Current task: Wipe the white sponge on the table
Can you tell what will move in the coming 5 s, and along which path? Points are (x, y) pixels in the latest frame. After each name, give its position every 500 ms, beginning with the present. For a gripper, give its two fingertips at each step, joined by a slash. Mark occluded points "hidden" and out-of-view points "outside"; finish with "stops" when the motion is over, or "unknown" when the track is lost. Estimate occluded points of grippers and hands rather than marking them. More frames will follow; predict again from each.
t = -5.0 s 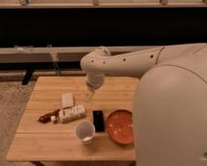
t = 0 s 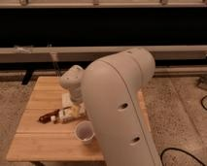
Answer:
robot's right gripper: (75, 116)/(85, 99) (74, 117)/(83, 100) (74, 118)/(82, 101) (73, 119)/(81, 102) (71, 121)/(80, 103) (70, 122)/(79, 104) (69, 124)/(78, 106) (69, 124)/(77, 106) (68, 125)/(77, 106) (68, 125)/(77, 107) (70, 109)/(81, 94)

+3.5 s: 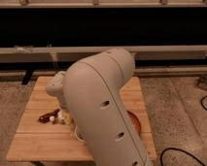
white sponge: hidden hidden hidden (68, 100) (68, 100) (68, 100) hidden hidden hidden hidden (76, 115)
plastic bottle with white label: (69, 116) (69, 116) (69, 116) (69, 116) (69, 116) (69, 116) (69, 116) (69, 117) (69, 119) (69, 124) (68, 126)
robot's right gripper: (69, 124)/(77, 106) (68, 125)/(77, 106) (68, 125)/(77, 107) (70, 109)/(81, 94) (67, 96)/(79, 83) (62, 101)/(74, 89) (63, 102)/(73, 92) (66, 102)/(68, 99) (68, 103)/(69, 102) (71, 105)/(72, 105) (74, 108)/(74, 107)

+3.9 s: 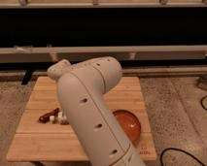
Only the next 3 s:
white sponge: hidden hidden (75, 114) (80, 119) (81, 120) (82, 122) (81, 122)
plastic bottle with white label: (69, 118) (69, 123) (68, 126) (67, 128) stops
robot's right gripper: (69, 102)/(69, 101) (70, 105)/(70, 104) (73, 107)/(74, 106) (81, 111)/(82, 110) (79, 118)/(83, 110) (76, 122)/(83, 107) (76, 122)/(82, 107)

